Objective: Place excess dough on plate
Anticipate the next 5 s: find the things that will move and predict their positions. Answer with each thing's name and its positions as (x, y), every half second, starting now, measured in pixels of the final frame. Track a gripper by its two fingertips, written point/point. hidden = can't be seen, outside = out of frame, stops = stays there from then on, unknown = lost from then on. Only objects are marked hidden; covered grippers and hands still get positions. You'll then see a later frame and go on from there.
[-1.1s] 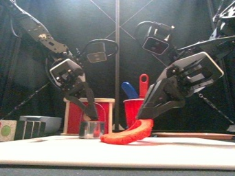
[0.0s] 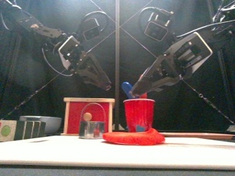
left gripper: (110, 87)/(108, 89) (108, 77)/(105, 79) (105, 70)/(103, 72) (104, 70)/(102, 72) (105, 69)/(103, 71) (104, 69)/(102, 71) (104, 69)/(102, 71) (100, 70)/(98, 72) (87, 72)/(85, 74) (83, 72)/(81, 74) (83, 72)/(81, 74)
right gripper: (131, 94)/(134, 96) (136, 83)/(138, 86) (142, 64)/(144, 67) (147, 67)/(149, 70) (147, 70)/(149, 72) (147, 70)/(150, 85) (147, 74)/(152, 101) (150, 97)/(161, 117) (139, 118)/(155, 128) (142, 134)/(156, 137) (145, 138)/(153, 138)

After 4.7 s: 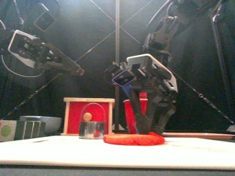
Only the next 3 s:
red dough ring: (134, 139) (133, 139) (135, 133) (156, 116) (174, 110) (181, 115) (188, 121)
right gripper: (144, 137)/(155, 137) (145, 138)/(151, 138) (147, 127)/(151, 126) (159, 100)/(164, 100) (172, 92)/(176, 91) (179, 101)/(182, 100) (185, 109)/(189, 108)

